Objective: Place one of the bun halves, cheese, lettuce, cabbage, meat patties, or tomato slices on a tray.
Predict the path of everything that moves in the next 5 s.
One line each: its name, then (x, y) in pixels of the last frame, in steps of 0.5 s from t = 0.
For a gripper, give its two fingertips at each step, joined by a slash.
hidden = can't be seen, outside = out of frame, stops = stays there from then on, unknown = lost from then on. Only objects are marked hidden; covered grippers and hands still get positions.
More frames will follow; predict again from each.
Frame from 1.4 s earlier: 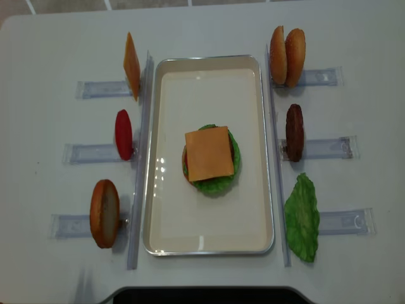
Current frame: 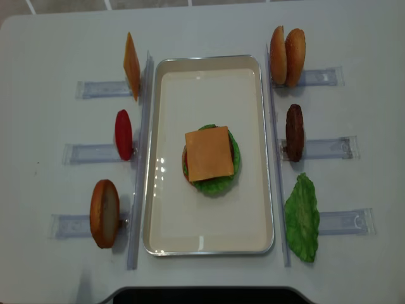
sesame top bun: (278, 55) (278, 55) (278, 55) (278, 55) (278, 55) (278, 55) (278, 55) (278, 55) (279, 53) (267, 54) (241, 63)
black robot gripper: outside outside outside (386, 61)/(395, 59) (324, 47)/(343, 45) (273, 37)/(301, 34) (267, 44)/(294, 40) (264, 55)/(290, 49) (268, 56)/(290, 49) (260, 56)/(277, 50) (232, 63)/(251, 58)

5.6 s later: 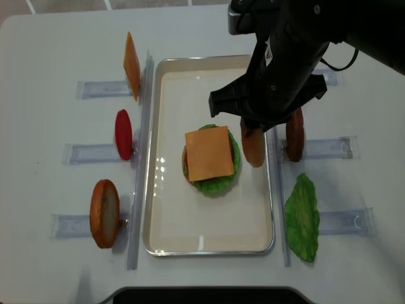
sesame top bun: (252, 136) (187, 123) (190, 131) (193, 138) (194, 138) (195, 139) (197, 141) (202, 146) (210, 148) (214, 148) (214, 148)
black robot gripper: (246, 136)/(264, 132) (182, 121)/(200, 117) (186, 130)/(203, 126) (190, 137)/(206, 133) (191, 138)/(208, 134) (192, 138)/(209, 135) (193, 139)/(211, 136) (196, 143)/(218, 139) (206, 146)/(229, 139) (213, 140)/(241, 132) (234, 111)/(264, 103)

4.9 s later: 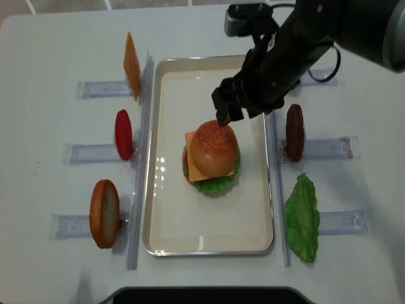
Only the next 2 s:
black robot gripper: (221, 126)/(250, 118) (274, 65)/(310, 57) outside outside outside

